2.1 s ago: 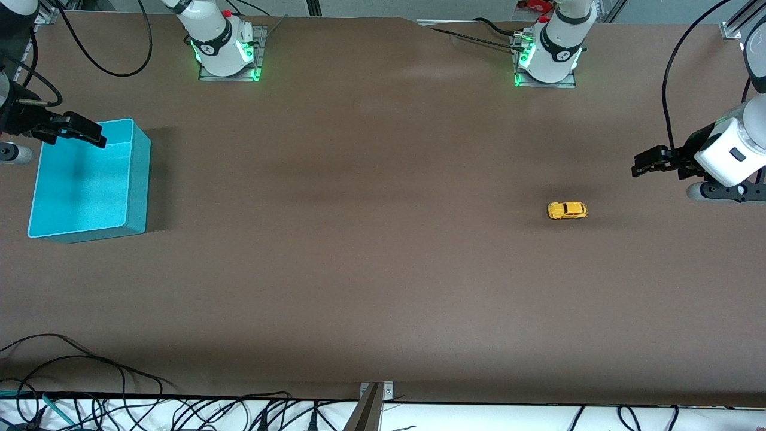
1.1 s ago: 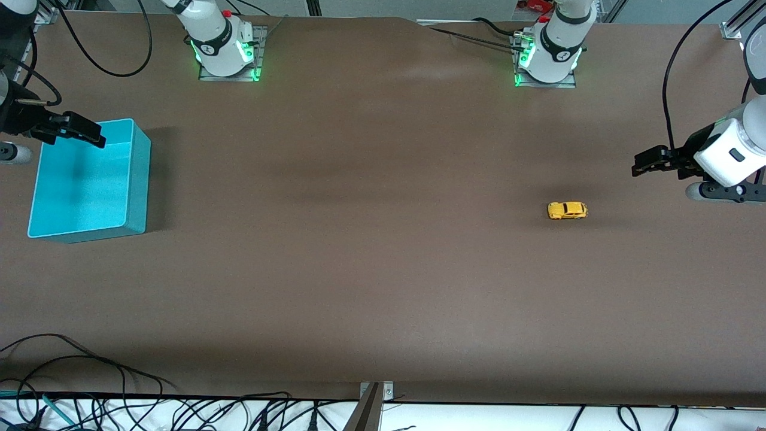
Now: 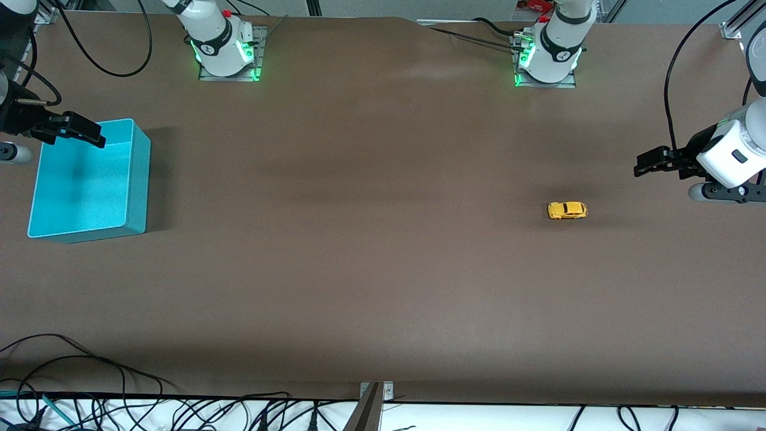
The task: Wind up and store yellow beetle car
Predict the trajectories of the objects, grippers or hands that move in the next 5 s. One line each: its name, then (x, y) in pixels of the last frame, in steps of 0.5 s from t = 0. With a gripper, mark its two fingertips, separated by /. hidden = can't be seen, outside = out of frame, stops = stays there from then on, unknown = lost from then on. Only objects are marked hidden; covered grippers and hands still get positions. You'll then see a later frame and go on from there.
robot's left gripper: (637, 171)/(678, 174) (637, 171)/(678, 174) (636, 171)/(678, 174) (635, 173)/(676, 173) (631, 180)/(667, 169) (622, 196)/(646, 170) (600, 217)/(604, 185) (582, 226)/(580, 195) (577, 227)/(574, 197) (573, 224)/(570, 196) (570, 216)/(568, 204)

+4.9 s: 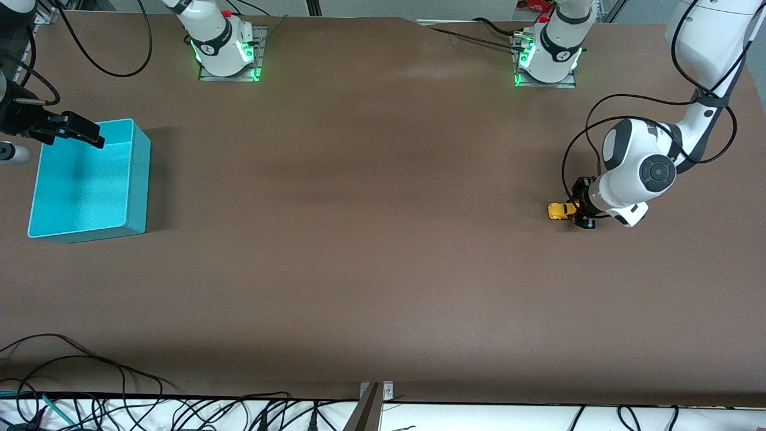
yellow toy beetle car: (567, 211) (562, 211) (545, 212) (543, 214) (560, 215) (575, 217) (584, 217) (592, 218) (600, 218) (582, 217) (474, 213)
robot's left gripper: (570, 217)/(568, 203) (566, 216)/(565, 203) (542, 215)/(541, 202) (539, 219)/(538, 206) (558, 221)/(557, 208) (577, 222)/(576, 209) (586, 222)/(585, 210) (596, 223)/(595, 210) (603, 223)/(602, 211) (601, 226)/(599, 208) (598, 230)/(597, 205)

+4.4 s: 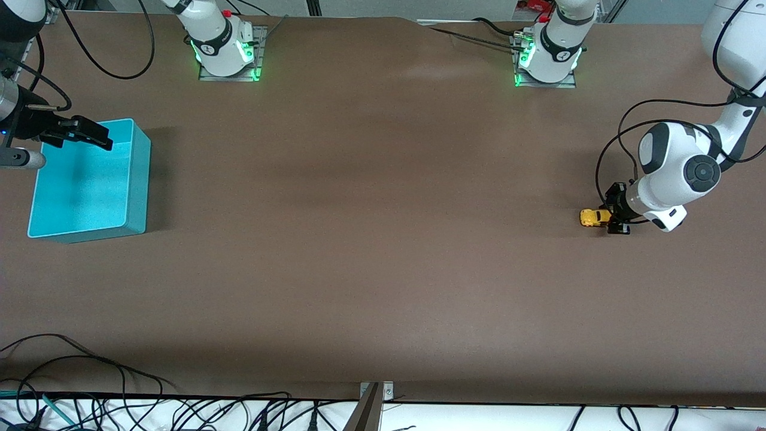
yellow toy beetle car: (600, 218) (492, 214) (384, 210) (278, 206) (199, 200) (174, 199) stops
robot's left gripper: (602, 225)/(601, 209) (598, 230)/(597, 204) (596, 233)/(597, 207) (599, 223)/(614, 202) (605, 214)/(633, 196) (613, 207)/(647, 198) (616, 203)/(654, 197) (619, 199)/(658, 195) stops
robot's right gripper: (64, 143)/(108, 146) (64, 143)/(108, 146) (65, 144)/(109, 146) (66, 144)/(110, 146) (68, 145)/(112, 147) (71, 149)/(114, 151) (72, 152)/(115, 154) (70, 161)/(112, 165) (103, 172)/(140, 177) (127, 183)/(161, 188) (147, 180)/(177, 190)

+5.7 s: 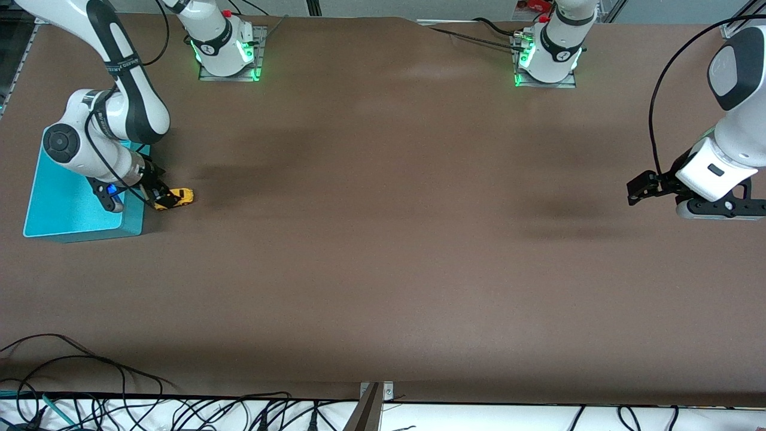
yellow toy beetle car: (174, 199) (174, 199) (173, 195) (168, 197) (152, 210) (140, 210) (118, 193) (103, 172) (99, 162) stops
robot's right gripper: (161, 174)/(176, 199) (163, 174)/(168, 203) (168, 178)/(172, 199) (162, 189)/(164, 201) (145, 204)/(144, 217) (138, 201)/(139, 214) (103, 188)/(105, 202) (95, 164)/(100, 177) (93, 158)/(99, 170) stops

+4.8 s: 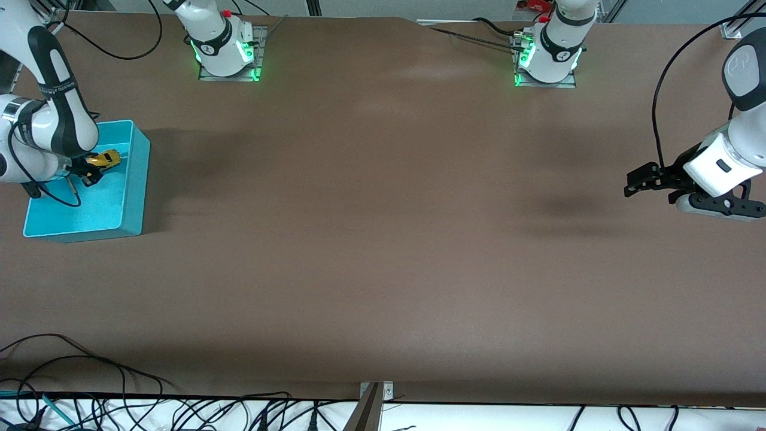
robot's right gripper: (95, 156)/(102, 167) (91, 152)/(106, 176) (81, 152)/(99, 180) (66, 158)/(84, 188) (69, 160)/(87, 190) (76, 158)/(92, 191) (103, 158)/(123, 188) (74, 133)/(98, 162) (59, 131)/(82, 153) (42, 135)/(72, 146) (32, 136)/(72, 144)

